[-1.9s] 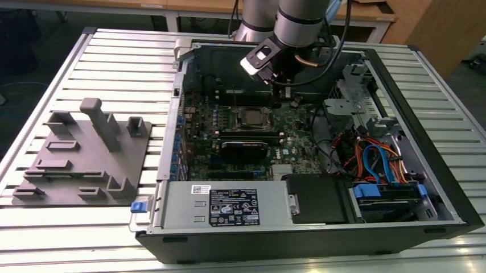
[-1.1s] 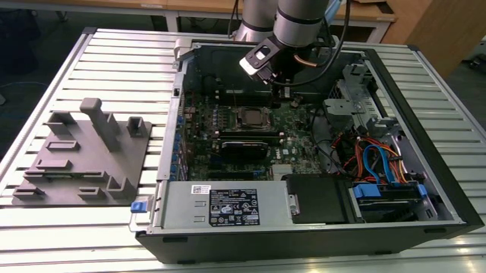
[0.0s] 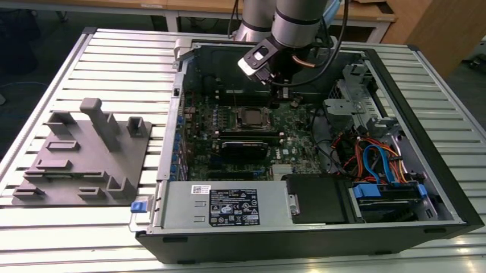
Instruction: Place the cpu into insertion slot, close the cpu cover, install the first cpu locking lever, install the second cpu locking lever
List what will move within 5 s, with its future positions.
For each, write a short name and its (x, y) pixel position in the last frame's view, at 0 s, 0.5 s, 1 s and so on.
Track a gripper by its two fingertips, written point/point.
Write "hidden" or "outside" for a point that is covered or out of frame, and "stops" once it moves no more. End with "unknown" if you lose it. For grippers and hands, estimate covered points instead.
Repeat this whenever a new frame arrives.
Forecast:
gripper: (272, 111)/(272, 111) (268, 112)/(268, 112) (264, 112)/(264, 112) (261, 113)/(261, 113) (257, 115)/(257, 115) (254, 117)/(254, 117) (249, 118)/(249, 118) (246, 119)/(246, 119) (245, 119)/(245, 119) stops

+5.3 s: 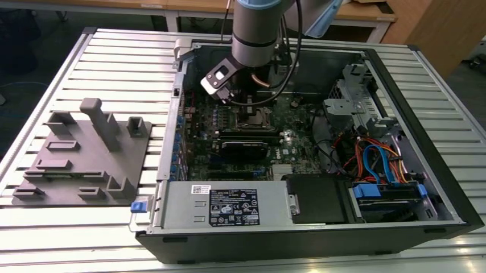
metal cpu socket cover: (238, 114) (238, 114) (238, 114) (239, 114) (243, 115) (246, 116) (250, 116) stops
gripper: (243, 123)/(243, 123) (242, 123)/(242, 123) (243, 122)/(243, 122) (243, 122)/(243, 122) (247, 122)/(247, 122) (252, 122)/(252, 122) (254, 122)/(254, 122) stops

